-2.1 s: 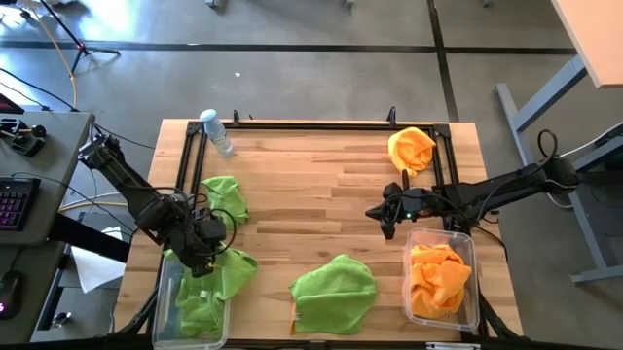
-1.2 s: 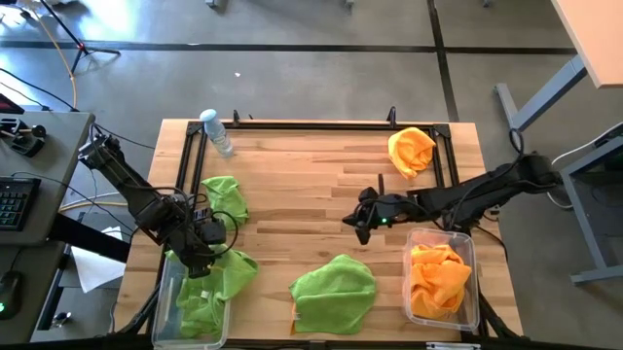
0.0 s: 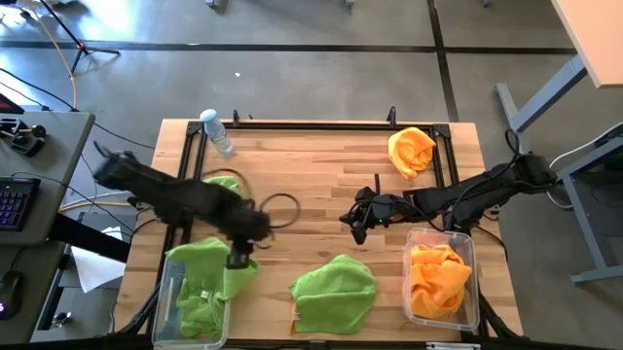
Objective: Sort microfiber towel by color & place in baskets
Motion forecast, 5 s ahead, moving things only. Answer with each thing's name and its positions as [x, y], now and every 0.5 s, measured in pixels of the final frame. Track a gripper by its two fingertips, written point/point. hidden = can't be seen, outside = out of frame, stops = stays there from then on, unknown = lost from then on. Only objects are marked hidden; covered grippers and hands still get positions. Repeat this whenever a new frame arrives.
green microfiber towel: [211, 280] [211, 280] [211, 280] [210, 280] [208, 280] [205, 283] [201, 289] [202, 293] stops
robot's left gripper: [254, 239]/[253, 250] [260, 260]/[261, 271] [255, 271]/[257, 281] [254, 268]/[254, 279] [251, 274]/[251, 279] [254, 258]/[254, 259] [218, 268]/[218, 268] [156, 339]/[156, 339] [195, 286]/[195, 286] [208, 292]/[208, 292] [209, 289]/[209, 290]
robot's right gripper: [340, 219]/[340, 219] [344, 230]/[344, 230] [347, 233]/[347, 233] [347, 235]/[347, 235] [347, 235]/[347, 235] [346, 235]/[346, 235] [343, 228]/[343, 228] [339, 218]/[339, 218] [339, 217]/[339, 217] [340, 225]/[340, 225] [340, 224]/[340, 224]

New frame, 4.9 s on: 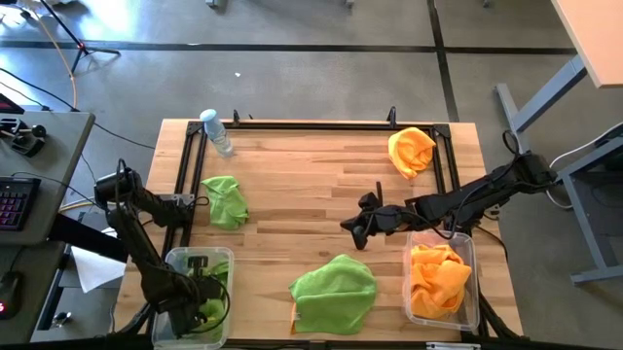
orange microfiber towel: [411, 151] [411, 151] [411, 151] [411, 151] [411, 151] [411, 151] [409, 153] [399, 155] [390, 158] [381, 160] [378, 159]
robot's left gripper: [210, 289]/[210, 289] [205, 285]/[204, 293] [198, 278]/[196, 286] [222, 225]/[222, 228] [255, 200]/[256, 200] [264, 186]/[264, 187] [266, 183]/[266, 183] [266, 183]/[266, 183] [265, 181]/[265, 181] [247, 179]/[247, 179] [239, 183]/[239, 184]
robot's right gripper: [340, 225]/[340, 225] [340, 222]/[340, 222] [341, 222]/[341, 222] [344, 209]/[344, 209] [356, 166]/[356, 166] [394, 148]/[394, 148] [406, 159]/[408, 158] [402, 156]/[414, 154] [407, 170]/[408, 169] [387, 159]/[387, 159] [384, 152]/[384, 152]

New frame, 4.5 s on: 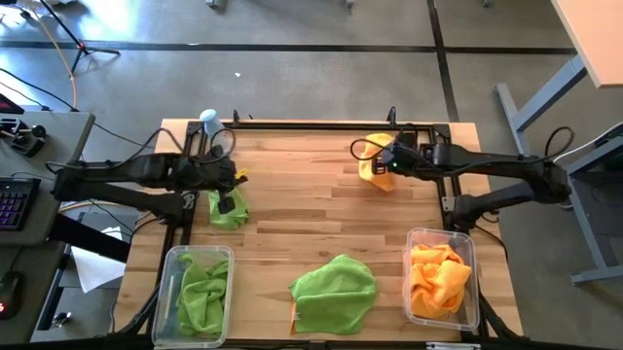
orange microfiber towel: [381, 160] [378, 159] [375, 158] [372, 158] [367, 181] [366, 181] [367, 181] [365, 178] [356, 163] [381, 199] [407, 269]
robot's right gripper: [387, 159]/[387, 159] [384, 152]/[384, 152] [378, 151]/[378, 151] [376, 148]/[381, 148] [372, 151]/[383, 150] [367, 176]/[377, 176] [359, 175]/[367, 175] [359, 168]/[360, 168] [367, 137]/[367, 137] [397, 176]/[397, 176] [438, 272]/[438, 272]

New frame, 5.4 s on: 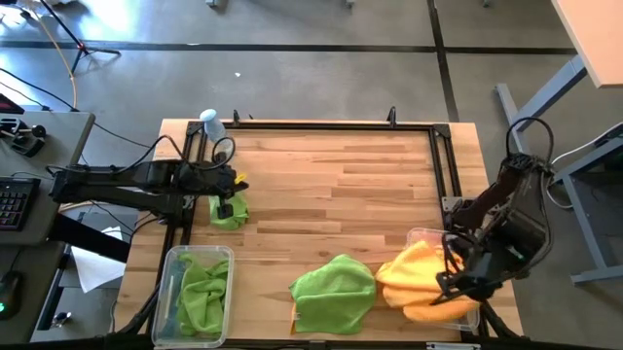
orange microfiber towel: [424, 283] [465, 285] [470, 282] [442, 276] [439, 279] stops
robot's right gripper: [476, 296]/[476, 296] [525, 293]/[525, 293] [504, 258]/[504, 258] [453, 261]/[453, 261] [436, 283]/[436, 283] [426, 285]/[426, 285] [426, 289]/[426, 289] [438, 281]/[442, 274] [439, 284]/[447, 274] [413, 246]/[418, 244] [382, 208]/[383, 208]

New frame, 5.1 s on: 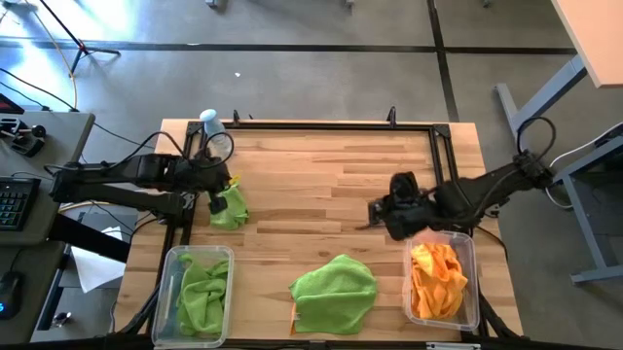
green microfiber towel: [225, 202] [225, 202] [225, 202] [226, 204] [232, 194] [241, 183] [240, 230] [206, 278] [195, 304] [201, 299] [204, 296]
robot's left gripper: [234, 180]/[234, 180] [223, 180]/[226, 186] [227, 187]/[231, 193] [227, 195]/[228, 196] [231, 178]/[231, 178] [219, 166]/[219, 166] [212, 219]/[212, 219] [174, 272]/[174, 272] [142, 302]/[142, 302] [196, 278]/[196, 278] [203, 274]/[203, 274]
robot's right gripper: [378, 202]/[378, 202] [368, 178]/[368, 178] [369, 171]/[369, 171] [370, 166]/[370, 166] [363, 163]/[363, 163] [326, 178]/[326, 178] [328, 172]/[328, 172] [326, 170]/[326, 170] [326, 169]/[326, 169] [326, 170]/[326, 170] [325, 174]/[325, 174]

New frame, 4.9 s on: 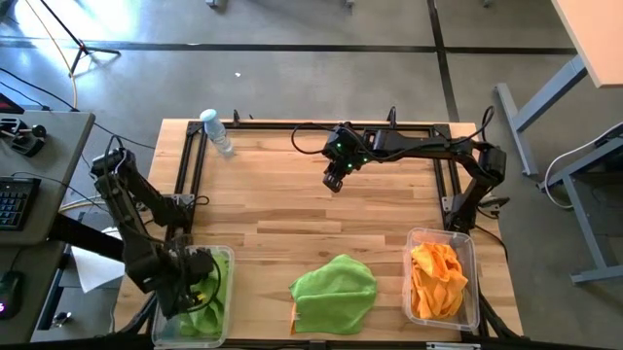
robot's left gripper: [201, 271]/[201, 271] [199, 277]/[199, 277] [201, 278]/[201, 278] [206, 293]/[206, 293] [210, 297]/[210, 297] [204, 292]/[204, 297] [193, 280]/[194, 286] [204, 235]/[204, 235] [233, 216]/[233, 216] [248, 206]/[248, 206] [249, 206]/[249, 206]
robot's right gripper: [325, 173]/[325, 173] [323, 178]/[323, 178] [319, 180]/[319, 180] [319, 180]/[319, 180] [319, 182]/[319, 182] [319, 182]/[319, 182] [319, 182]/[319, 182] [323, 194]/[323, 194] [337, 218]/[337, 218] [349, 259]/[349, 259] [348, 285]/[348, 285]

